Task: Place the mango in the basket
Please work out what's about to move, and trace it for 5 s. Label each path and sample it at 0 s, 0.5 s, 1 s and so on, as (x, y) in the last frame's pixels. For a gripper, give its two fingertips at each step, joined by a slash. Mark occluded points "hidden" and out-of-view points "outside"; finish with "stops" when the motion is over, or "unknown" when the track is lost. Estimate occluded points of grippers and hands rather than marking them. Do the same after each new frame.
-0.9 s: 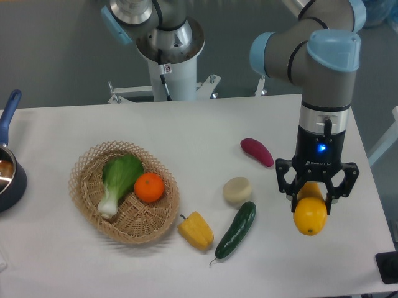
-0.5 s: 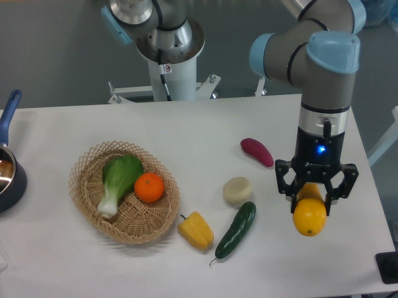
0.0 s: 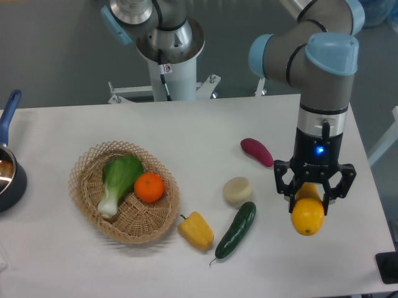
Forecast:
yellow mango: (307, 209) (284, 215) (216, 218) (141, 204) (97, 189) (92, 178) (91, 180) (92, 184) (96, 188) (99, 192) (101, 194)
wicker basket: (124, 192) (124, 192) (124, 192) (124, 192) (124, 192) (124, 192) (124, 192) (126, 194) (129, 199) (132, 203) (134, 206)
green bok choy: (119, 183) (119, 183) (119, 183) (119, 183) (119, 183) (119, 183) (119, 183) (121, 184) (124, 189) (128, 193) (130, 196)
orange: (149, 188) (149, 188) (149, 188) (149, 188) (149, 188) (149, 188) (149, 188) (151, 190) (154, 196) (158, 201) (160, 204)
yellow bell pepper: (196, 231) (196, 231) (196, 231) (196, 231) (196, 231) (196, 231) (196, 231) (197, 232) (199, 233) (202, 234) (203, 235)
gripper: (314, 213)/(299, 212) (291, 219)/(277, 217) (225, 221)/(212, 220) (133, 209)/(119, 210) (102, 190)/(90, 189) (99, 181)/(87, 179) (107, 182)/(72, 177) (132, 177)/(94, 174) (276, 170)/(234, 170) (337, 135)/(293, 133) (349, 107)/(307, 99)

